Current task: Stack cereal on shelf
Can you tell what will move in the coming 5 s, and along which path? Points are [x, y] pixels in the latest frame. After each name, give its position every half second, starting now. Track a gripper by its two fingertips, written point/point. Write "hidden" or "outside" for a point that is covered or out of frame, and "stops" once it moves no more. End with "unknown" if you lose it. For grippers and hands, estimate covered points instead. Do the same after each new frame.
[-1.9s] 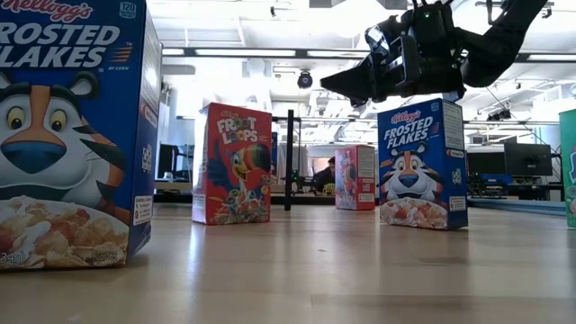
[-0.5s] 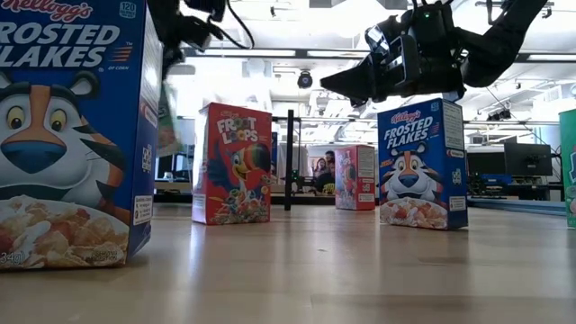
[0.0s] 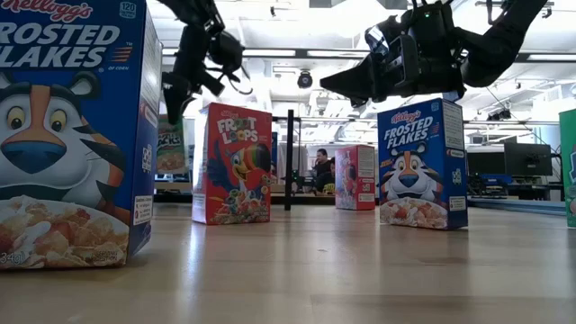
green Apple Jacks cereal box: [170, 145] [172, 149] [174, 152] [175, 154] [177, 154] [180, 154] stops
robot's left gripper: [173, 120]/[170, 120] [184, 128]/[181, 129] [183, 127]/[178, 128] [182, 127]/[178, 129] [183, 128]/[179, 129] [192, 128]/[190, 129] [189, 123]/[186, 125] [187, 99]/[189, 100] [200, 128]/[200, 128] [197, 155]/[198, 155] [190, 149]/[191, 149]

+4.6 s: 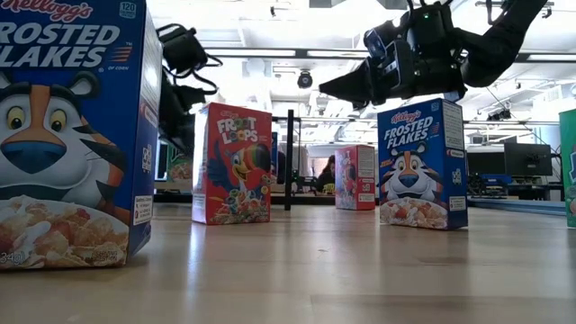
robot's left gripper: [197, 153]/[197, 153] [189, 149]/[190, 149] [186, 148]/[186, 148] [188, 155]/[188, 155] [184, 156]/[184, 156] [173, 158]/[173, 158] [178, 143]/[178, 143] [229, 141]/[229, 141] [217, 159]/[217, 159] [212, 160]/[212, 160] [212, 160]/[213, 160]

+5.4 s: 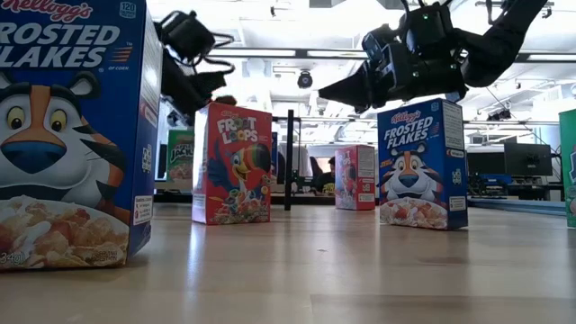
red Froot Loops cereal box: [355, 177] [355, 177] [355, 177] [355, 177] [354, 177] [350, 165] [328, 109] [258, 34] [205, 102] [199, 127] [199, 148]
robot's left gripper: [228, 138]/[229, 138] [244, 121]/[244, 120] [239, 88]/[239, 88] [218, 83]/[218, 83] [215, 76]/[215, 76] [211, 73]/[211, 73] [207, 67]/[207, 67] [202, 57]/[202, 57] [182, 28]/[182, 28] stops
robot's right gripper: [319, 94]/[319, 94] [318, 105]/[320, 108] [341, 121]/[357, 127] [335, 142]/[356, 146] [347, 163]/[368, 163] [347, 161]/[362, 163] [327, 83]/[339, 88] [264, 13]/[272, 25] [214, 80]/[220, 86] [206, 109]/[212, 113] [208, 132]/[215, 134]

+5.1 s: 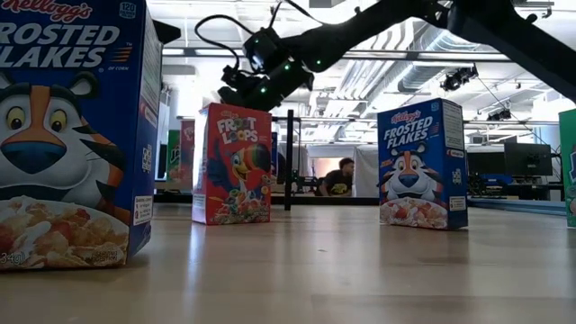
robot's left gripper: [182, 30]/[182, 30] [182, 31]/[182, 31] [182, 47]/[182, 47] [200, 104]/[200, 104] [205, 144]/[205, 144] [212, 157]/[212, 157] [207, 161]/[207, 161] [196, 161]/[196, 161] [207, 159]/[207, 159] [210, 154]/[210, 154] [214, 150]/[214, 150]
robot's right gripper: [210, 135]/[218, 137] [214, 125]/[226, 124] [256, 83]/[259, 83] [282, 80]/[282, 80] [313, 79]/[313, 79] [317, 88]/[317, 88] stops

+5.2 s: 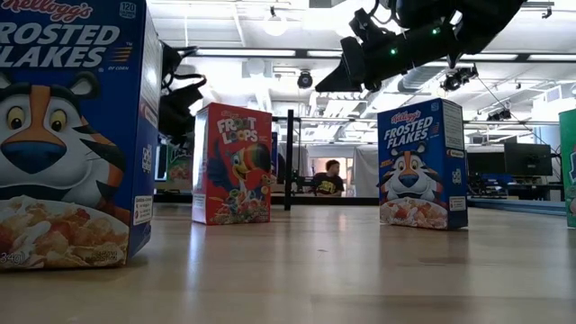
green Apple Jacks cereal box: [574, 168] [574, 168] [574, 168] [574, 168] [574, 168] [574, 168] [574, 168] [574, 168] [574, 168] [574, 168] [553, 123]
robot's left gripper: [216, 148]/[216, 148] [195, 149]/[195, 149] [201, 155]/[201, 155] [218, 148]/[218, 148] [232, 145]/[232, 145] [240, 124]/[240, 124] [240, 101]/[240, 101] stops
robot's right gripper: [315, 88]/[315, 88] [314, 87]/[314, 87] [314, 87]/[314, 87] [314, 87]/[314, 87] [314, 87]/[314, 87] [319, 86]/[319, 87] [443, 77]/[460, 88] outside outside outside outside

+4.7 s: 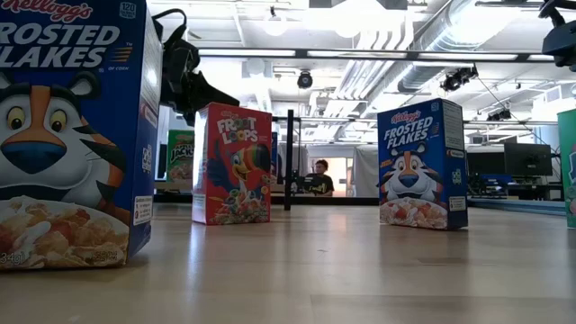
green Apple Jacks cereal box: [574, 168] [539, 93] [386, 80] [282, 82] [271, 81] [268, 78] [264, 75] [256, 59] [236, 58] [216, 84] [197, 116]
robot's left gripper: [240, 101]/[240, 101] [238, 103]/[238, 103] [236, 49]/[235, 48] [255, 44]/[250, 31] [266, 44]/[261, 25] [280, 48]/[278, 30] [280, 45]/[278, 32] [261, 30]/[258, 20] [234, 22]/[231, 12] [202, 80]/[203, 76] [183, 103]/[189, 103]
robot's right gripper: outside [551, 72]/[571, 78] [340, 36]/[342, 47] [299, 80]/[298, 88] [290, 75]/[289, 84] [287, 73]/[287, 81] [284, 68]/[283, 77] [276, 54]/[277, 63] [279, 27]/[280, 36] [282, 34]/[283, 44] [282, 35]/[283, 43]

